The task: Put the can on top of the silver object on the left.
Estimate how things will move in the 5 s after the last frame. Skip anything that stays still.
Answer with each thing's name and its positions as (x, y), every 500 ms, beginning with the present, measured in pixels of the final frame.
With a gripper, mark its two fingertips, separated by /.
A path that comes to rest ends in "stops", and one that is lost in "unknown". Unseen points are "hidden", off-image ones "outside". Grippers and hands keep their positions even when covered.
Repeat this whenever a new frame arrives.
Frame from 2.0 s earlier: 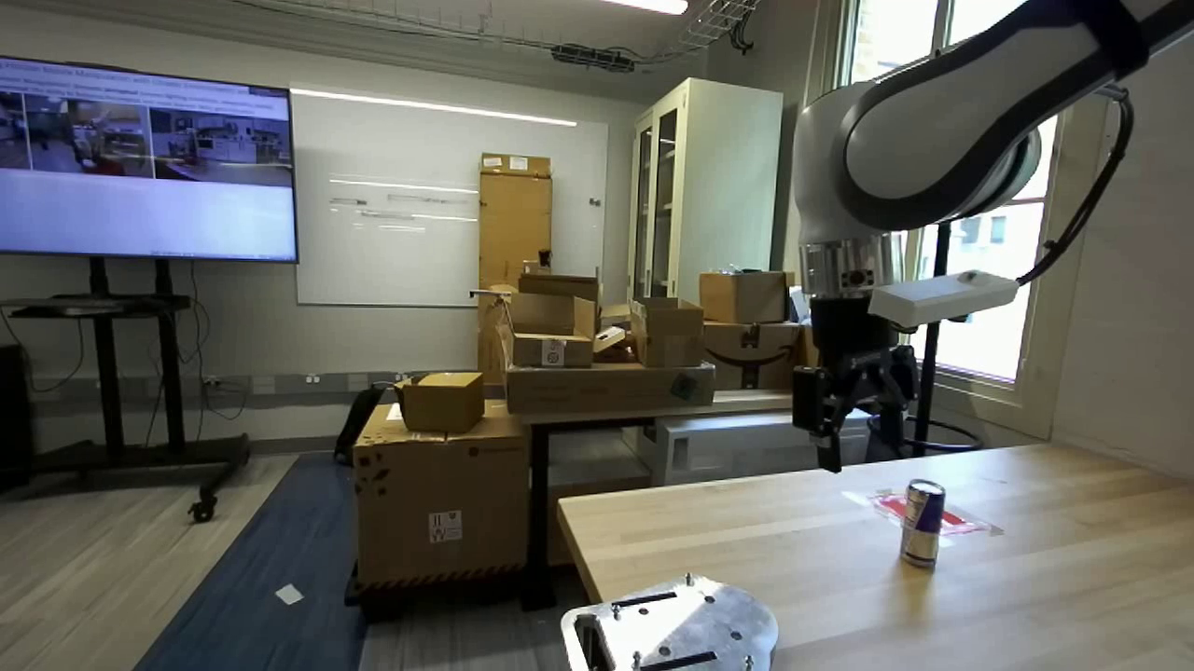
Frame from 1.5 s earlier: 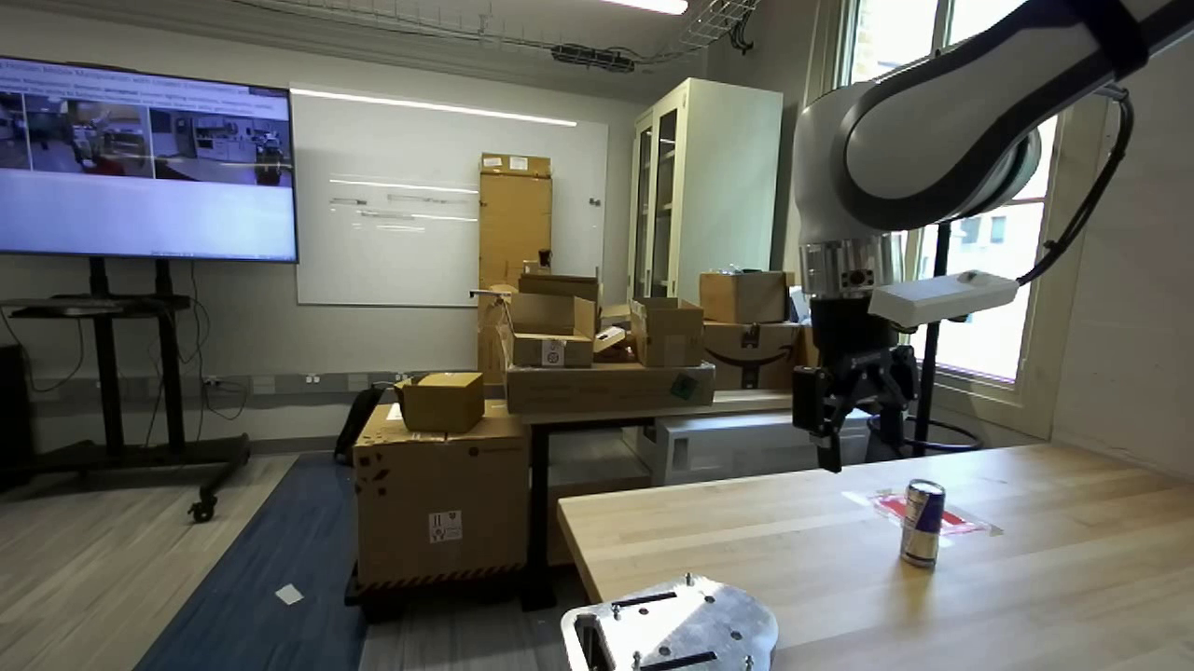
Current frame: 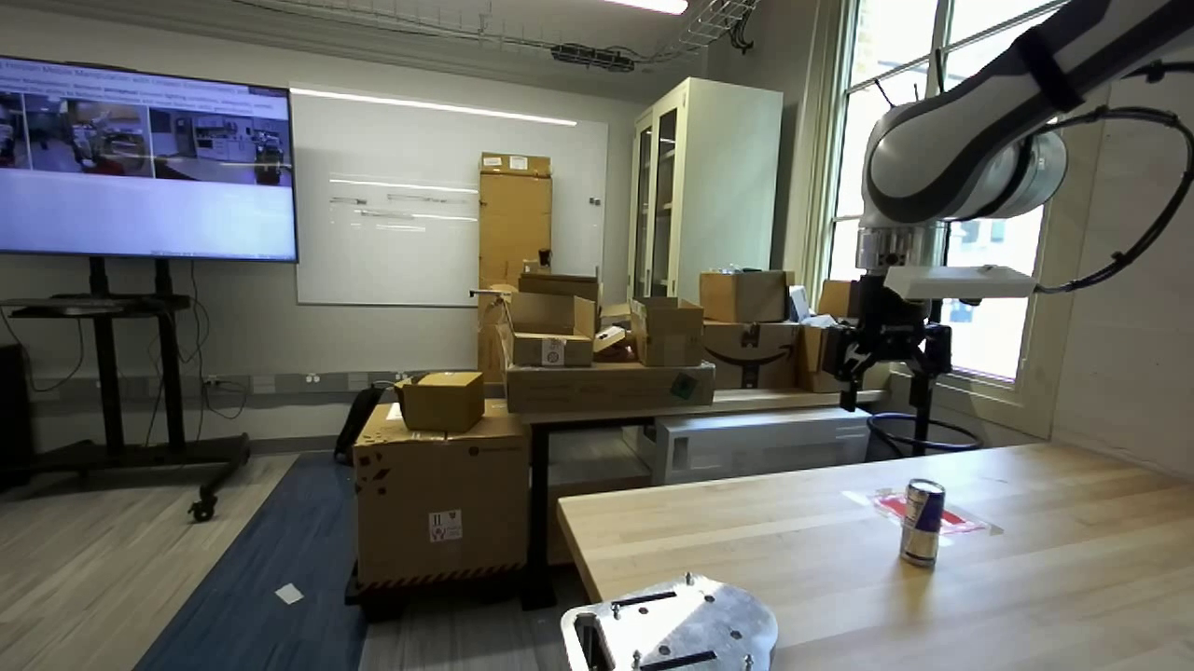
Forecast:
gripper: (913, 406)/(851, 410) (923, 402)/(861, 399) (943, 438)/(881, 434) (972, 482)/(907, 473) (961, 476)/(899, 466) (968, 490)/(906, 481) (960, 500)/(900, 491) (954, 496)/(895, 487) (960, 515)/(900, 506) (947, 520)/(910, 513) (937, 515)/(900, 509)

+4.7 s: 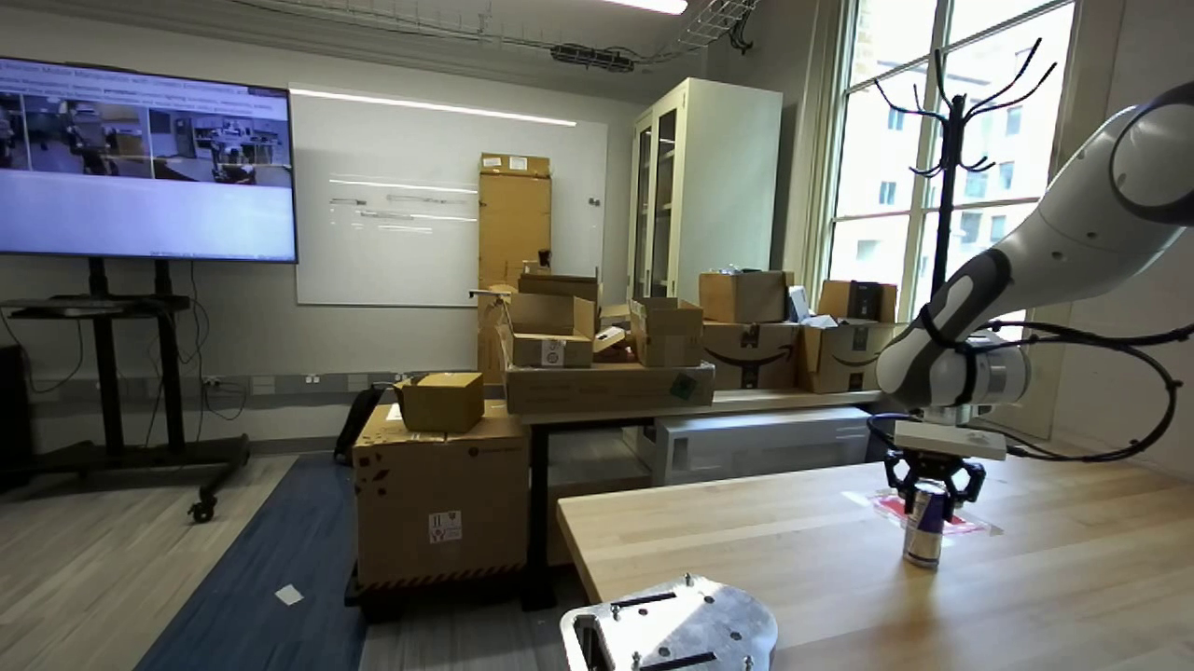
blue and silver drink can: (925, 524) (899, 499) (869, 445) (801, 452) (750, 497) (720, 527) (704, 544) (688, 561) stops
gripper: (947, 520)/(910, 513) (922, 498)/(886, 492) (891, 439)/(857, 437) (823, 436)/(792, 439) (760, 481)/(730, 491) (728, 510)/(699, 523) (709, 523)/(682, 537) (701, 539)/(674, 554) (694, 547)/(667, 562) (695, 544)/(668, 558) (720, 474)/(677, 496)

